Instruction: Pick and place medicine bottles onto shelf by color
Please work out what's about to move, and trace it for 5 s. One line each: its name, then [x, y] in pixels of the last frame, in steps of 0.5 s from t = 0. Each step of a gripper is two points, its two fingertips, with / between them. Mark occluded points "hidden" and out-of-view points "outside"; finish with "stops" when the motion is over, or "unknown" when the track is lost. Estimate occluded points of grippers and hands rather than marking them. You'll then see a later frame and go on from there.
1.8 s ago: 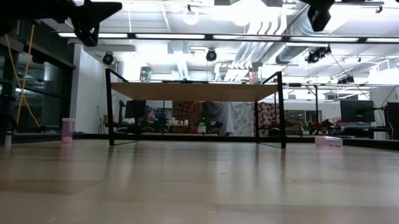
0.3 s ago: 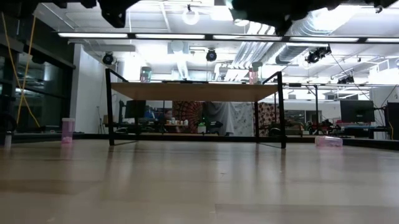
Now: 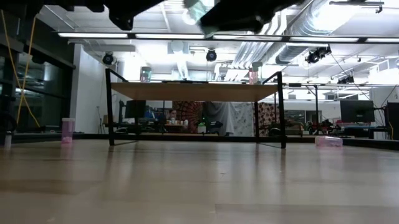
green translucent medicine bottle: [198, 14] [184, 17] [183, 15] [184, 16] [183, 17] [174, 19] [160, 21] [162, 51] [166, 69] [166, 74] [163, 75]
robot's left gripper: outside [171, 10]/outside [186, 16]/outside [189, 15]/[188, 2] [188, 12]/[188, 7] [170, 22]/[170, 16] [164, 18]/[167, 14] [162, 51]/[166, 49] [168, 76]/[172, 75] [164, 78]/[168, 77] [164, 78]/[168, 77]
robot's right gripper: [201, 23]/[203, 27] [186, 27]/[188, 30] [183, 23]/[185, 26] [185, 27]/[187, 29] [185, 26]/[188, 29] [206, 24]/[212, 27] [260, 23]/[270, 27] [262, 28]/[272, 32] [258, 32]/[269, 36] stops

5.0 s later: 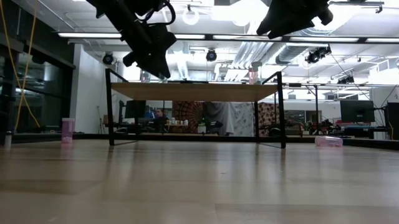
robot's left gripper: [164, 78]/[168, 77] [162, 70]/[170, 67] [159, 32]/[165, 22] outside outside outside outside outside outside stops
robot's right gripper: [258, 33]/[268, 37] [258, 33]/[268, 37] [258, 33]/[268, 37] [259, 35]/[268, 38] [259, 38]/[268, 42] [261, 36]/[270, 41] [284, 23]/[288, 37] outside outside outside outside

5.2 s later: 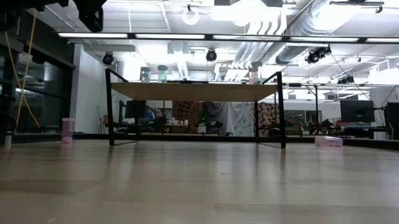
blue translucent medicine bottle: hidden hidden hidden hidden hidden hidden [395, 50] [368, 49] [315, 44] [263, 28] [238, 14]
robot's left gripper: outside outside outside outside outside outside outside outside outside [240, 7]/outside [238, 14]/[227, 1]
robot's right gripper: outside outside outside outside outside outside outside [378, 65]/[372, 71] [330, 62]/[327, 66] [258, 41]/[258, 46] [236, 27]/[238, 33]

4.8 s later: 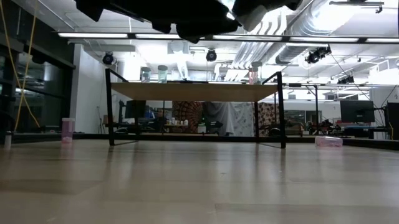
blue translucent medicine bottle: [237, 10] [238, 20] [238, 22] [237, 21] [235, 23] [232, 25] [228, 30] [224, 15] [220, 2] hidden hidden
robot's left gripper: [237, 25]/[227, 15] [239, 11]/outside [238, 12]/[231, 0] [236, 14]/[231, 7] [234, 21]/[230, 16] [229, 22]/[225, 17] [229, 24]/[226, 19] [212, 15]/[209, 9] outside outside outside
robot's right gripper: [235, 18]/[237, 24] [237, 35]/[240, 41] [235, 33]/[237, 38] [235, 32]/[237, 38] [237, 32]/[239, 39] outside/[251, 6] outside/[253, 6] [343, 51]/[344, 56] [311, 46]/[316, 61] [260, 45]/[266, 62] [225, 4]/[228, 28]

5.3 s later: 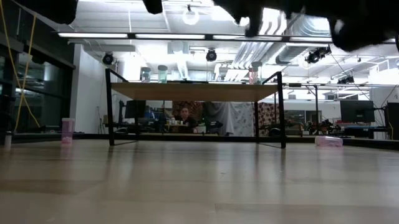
blue translucent medicine bottle: hidden hidden hidden hidden hidden hidden hidden [208, 19] [208, 39] [215, 59] [229, 70]
robot's left gripper: outside outside outside outside outside outside outside outside outside [118, 11]/outside [115, 5]/outside
robot's right gripper: outside outside outside outside outside outside outside outside [200, 40]/[206, 43] [205, 52]/[211, 55] [224, 70]/[230, 71]

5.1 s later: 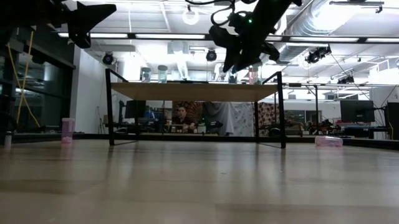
robot's left gripper: [115, 5]/outside [115, 6]/outside [115, 6]/outside [115, 6]/outside [115, 6]/outside [114, 1]/outside [114, 6]/outside [115, 14]/outside [113, 11]/outside stops
robot's right gripper: [225, 71]/[230, 72] [226, 71]/[232, 72] [228, 75]/[235, 76] [225, 68]/[239, 70] [218, 25]/[230, 32] [286, 43]/[294, 52] [272, 67]/[279, 76] outside/[398, 44] outside outside outside

